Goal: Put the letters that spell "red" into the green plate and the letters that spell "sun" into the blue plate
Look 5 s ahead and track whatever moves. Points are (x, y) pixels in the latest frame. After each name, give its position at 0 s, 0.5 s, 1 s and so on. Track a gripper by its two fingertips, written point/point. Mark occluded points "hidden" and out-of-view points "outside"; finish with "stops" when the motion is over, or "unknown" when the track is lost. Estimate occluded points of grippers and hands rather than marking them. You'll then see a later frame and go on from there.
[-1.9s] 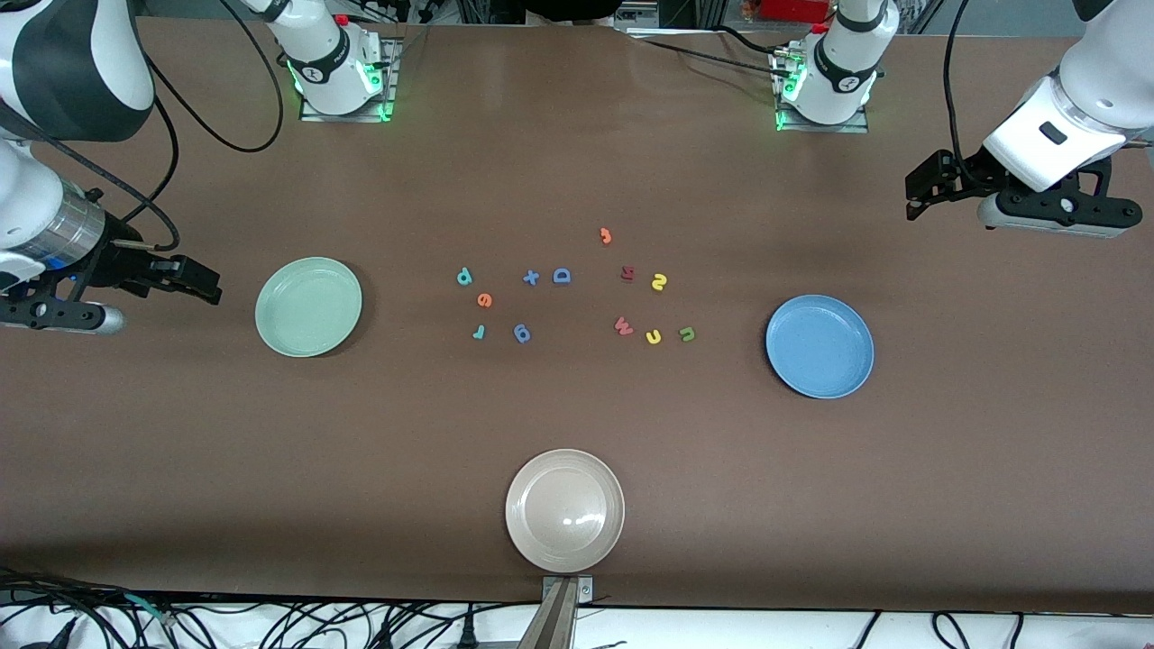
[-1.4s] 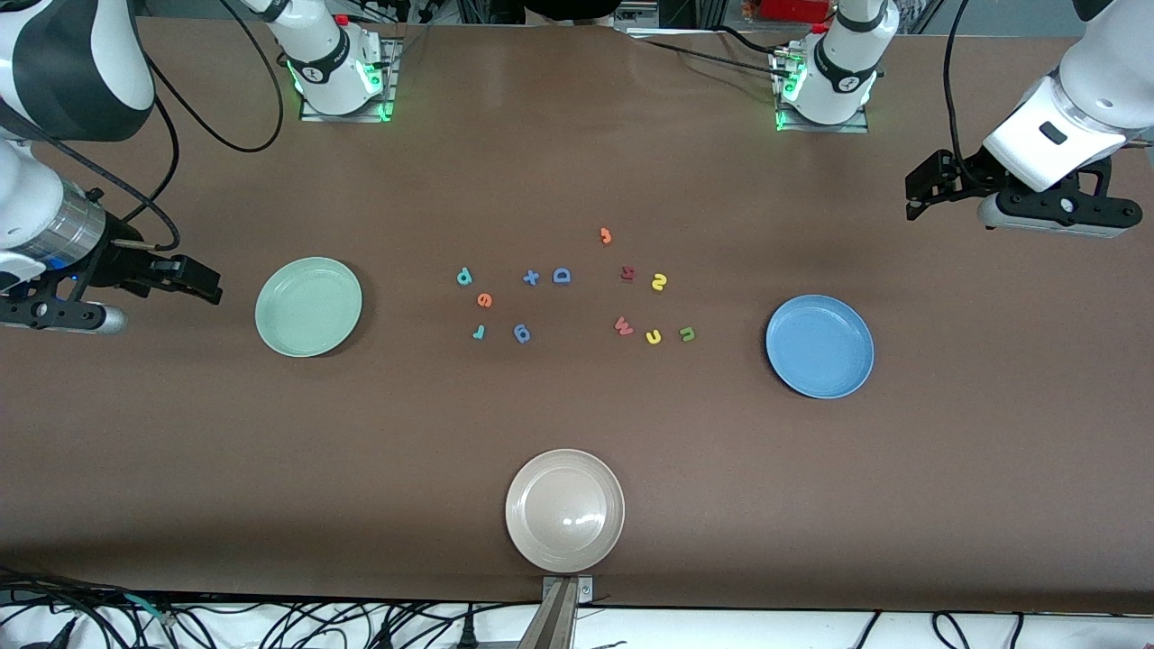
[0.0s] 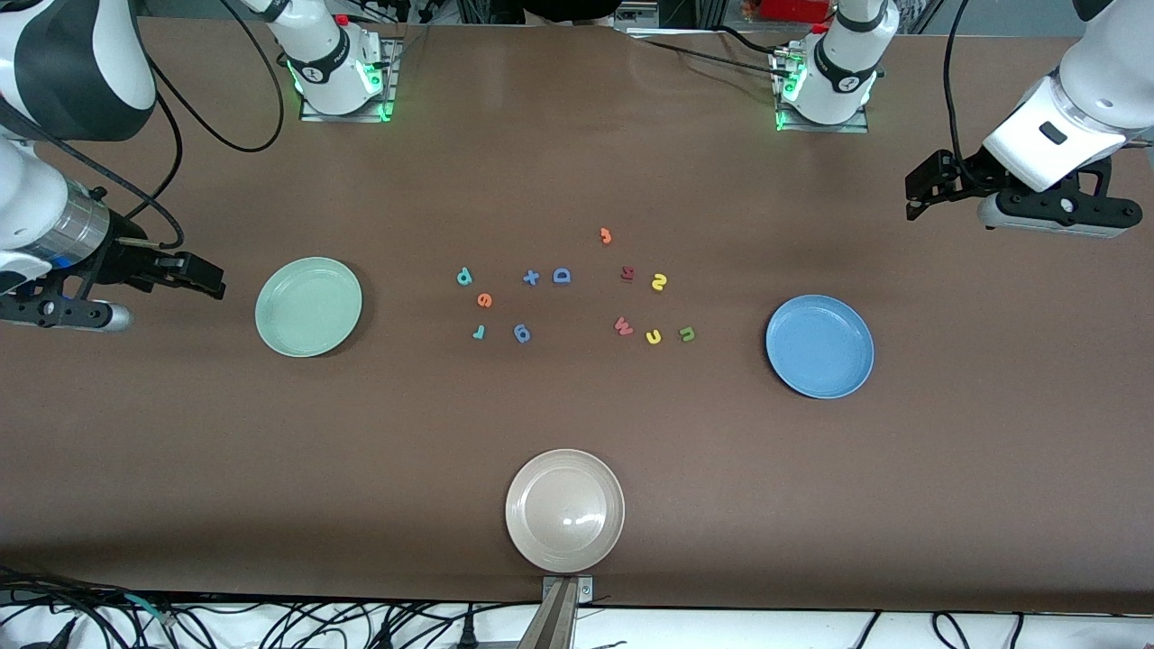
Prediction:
robot's right gripper: (156, 288)/(220, 294) (156, 286)/(220, 293) (156, 286)/(220, 293) (157, 285)/(221, 292) (157, 285)/(221, 291) (157, 285)/(221, 291) (157, 285)/(221, 291) (157, 284)/(221, 290) (157, 284)/(221, 290) (169, 282)/(233, 286) (258, 277)/(321, 278)

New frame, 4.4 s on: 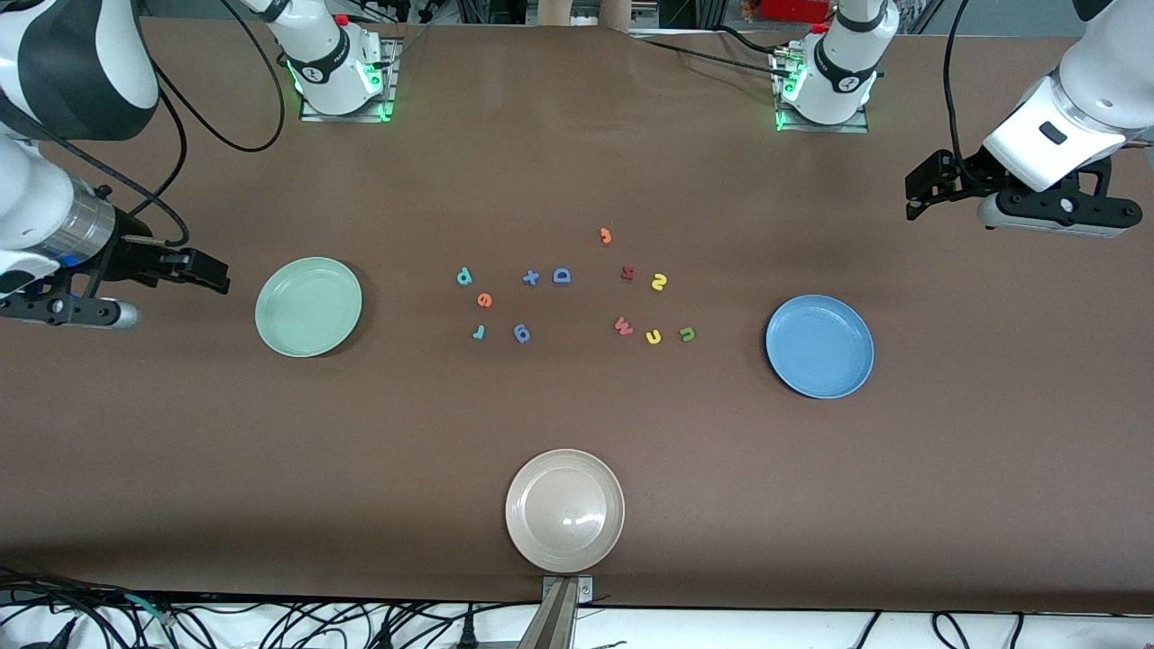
robot's left gripper: (911, 213)/(982, 221) (911, 213)/(982, 221) (910, 213)/(982, 221) (910, 213)/(982, 221) (910, 213)/(982, 221) (892, 221)/(962, 231) (778, 290)/(835, 307) (694, 322)/(742, 342) (671, 324)/(714, 343) (668, 321)/(707, 340) (677, 328)/(694, 337)
robot's right gripper: (160, 283)/(224, 289) (239, 276)/(304, 278) (332, 293)/(391, 298) (412, 303)/(462, 317) (450, 297)/(494, 314) (458, 296)/(499, 313) (473, 296)/(501, 308) (473, 295)/(499, 306) (473, 295)/(499, 306) (479, 297)/(493, 303) (476, 299)/(488, 304)

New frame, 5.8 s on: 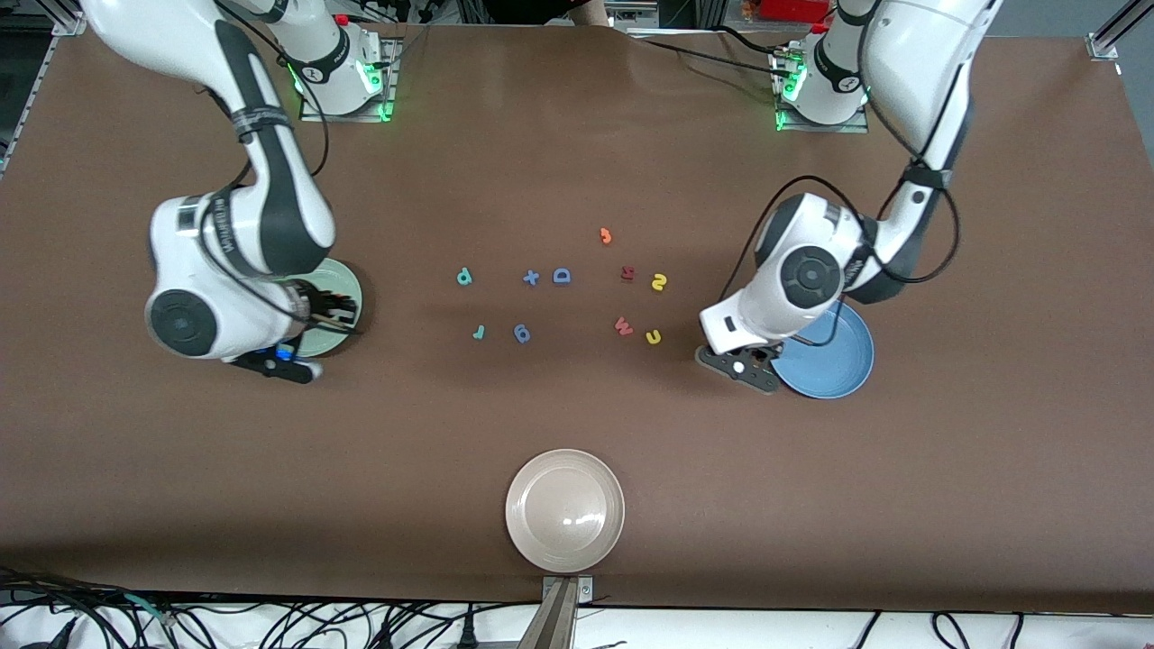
robot's left gripper: (716, 341)/(733, 348) (808, 362)/(823, 373) (800, 349)/(836, 375) (723, 333)/(761, 364) (652, 322)/(691, 350) (647, 328)/(683, 352) (639, 324)/(668, 344) (652, 334)/(665, 343) (697, 345)/(710, 354) (809, 364)/(822, 375) (813, 338)/(837, 360)
robot's right gripper: (330, 298)/(345, 302) (290, 291)/(305, 294) (303, 281)/(317, 283) (290, 284)/(326, 289) (285, 295)/(334, 303) (368, 295)/(415, 300) (431, 290)/(475, 292) (440, 273)/(483, 273) (450, 271)/(486, 271) (452, 273)/(484, 273) (448, 276)/(477, 277)

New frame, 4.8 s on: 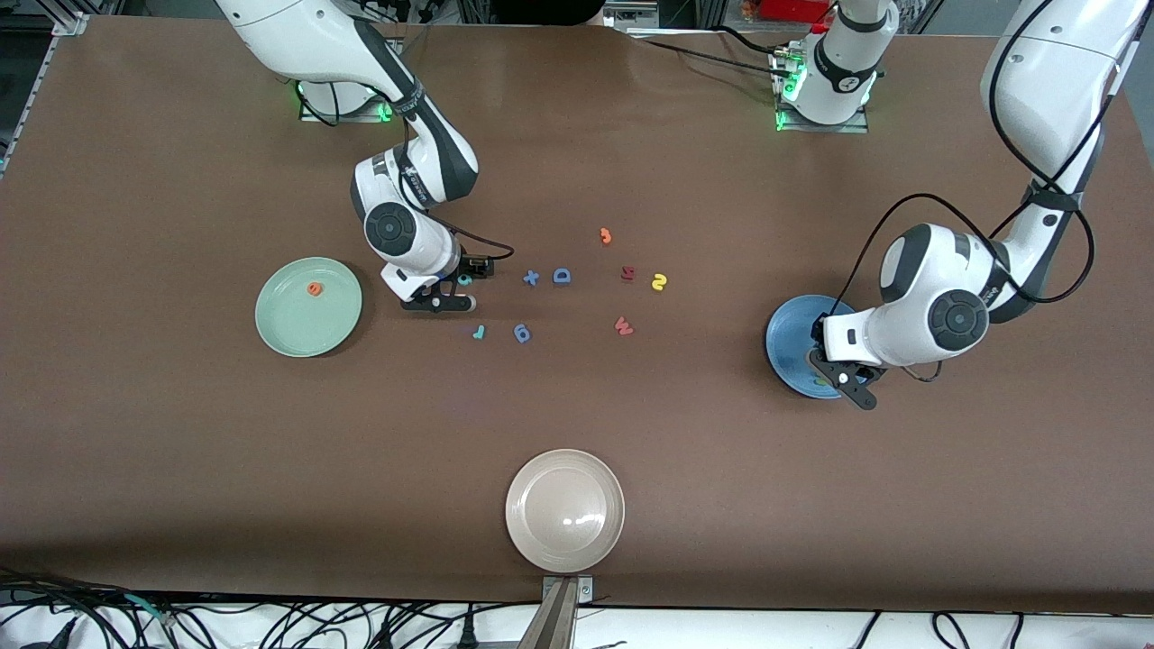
teal letter d: (463, 276) hidden hidden hidden hidden hidden hidden hidden hidden hidden (290, 308)
robot's left gripper: (817, 346)/(831, 359) (803, 329)/(839, 363) (735, 299)/(772, 332) (671, 270)/(711, 295) (648, 271)/(688, 291) (650, 274)/(687, 292) (657, 280)/(671, 287) (669, 291)/(682, 296) (720, 317)/(733, 324) (815, 341)/(827, 350) (806, 322)/(842, 353)
robot's right gripper: (451, 273)/(483, 273) (451, 278)/(472, 278) (454, 279)/(468, 279) (430, 286)/(443, 287) (340, 296)/(356, 297) (286, 304)/(301, 305) (275, 307)/(290, 307) (264, 310)/(300, 310) (267, 324)/(317, 325) (354, 326)/(403, 336) (433, 327)/(474, 344)

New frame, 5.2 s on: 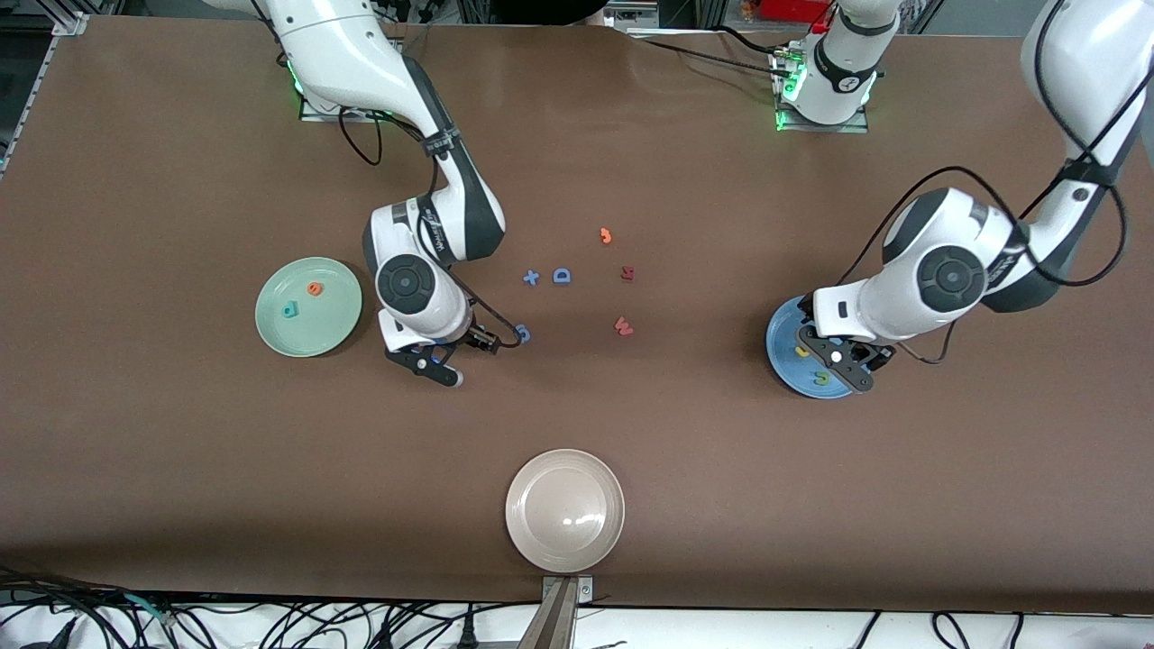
robot's left gripper: (807, 319)/(847, 354) (844, 308)/(894, 345) (831, 296)/(887, 332) (835, 288)/(895, 322) (857, 277)/(925, 307) (897, 266)/(968, 284) (890, 251)/(961, 265) stops
robot's right gripper: (451, 330)/(486, 346) (464, 340)/(478, 347) (477, 333)/(491, 339) (476, 332)/(490, 338) (474, 328)/(488, 334) (472, 325)/(486, 331) (474, 328)/(484, 332) (476, 331)/(484, 334) (456, 335)/(463, 338) (334, 323)/(342, 324) (306, 306)/(314, 307)

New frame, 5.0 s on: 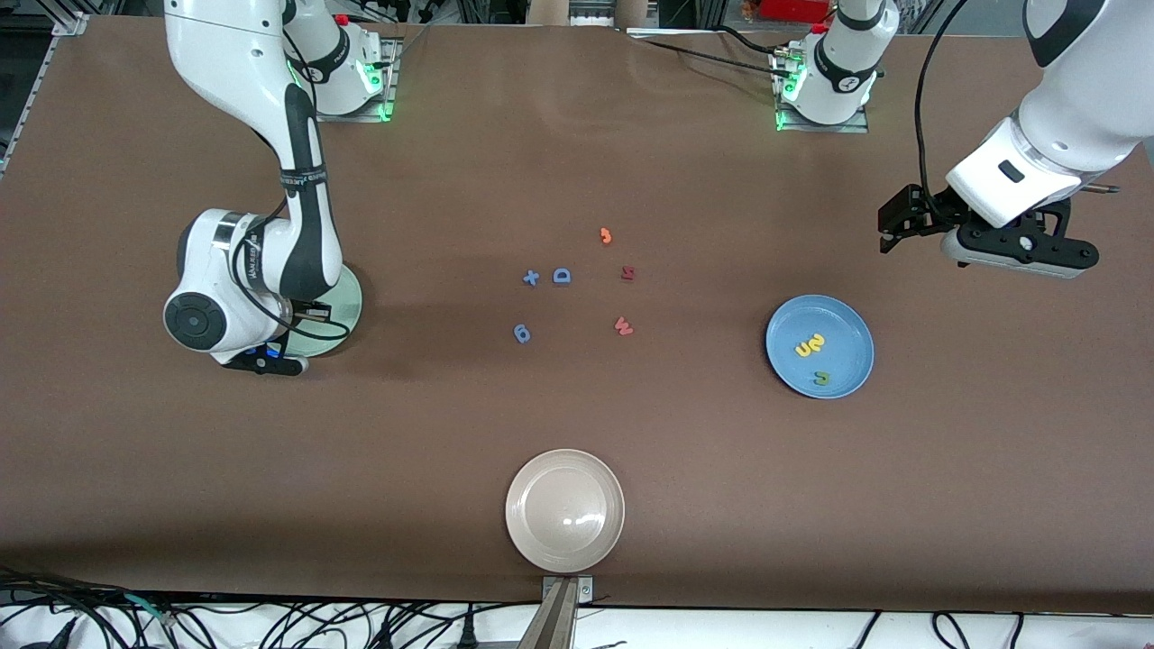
robot's right gripper: (306, 305)/(314, 307) (313, 312)/(321, 313) (314, 313)/(330, 315) (284, 318)/(332, 325) (231, 298)/(286, 304) (177, 276)/(240, 284) (174, 278)/(237, 285) (166, 294)/(228, 298) (130, 302)/(197, 301) (128, 297)/(195, 294) (135, 293)/(201, 293)

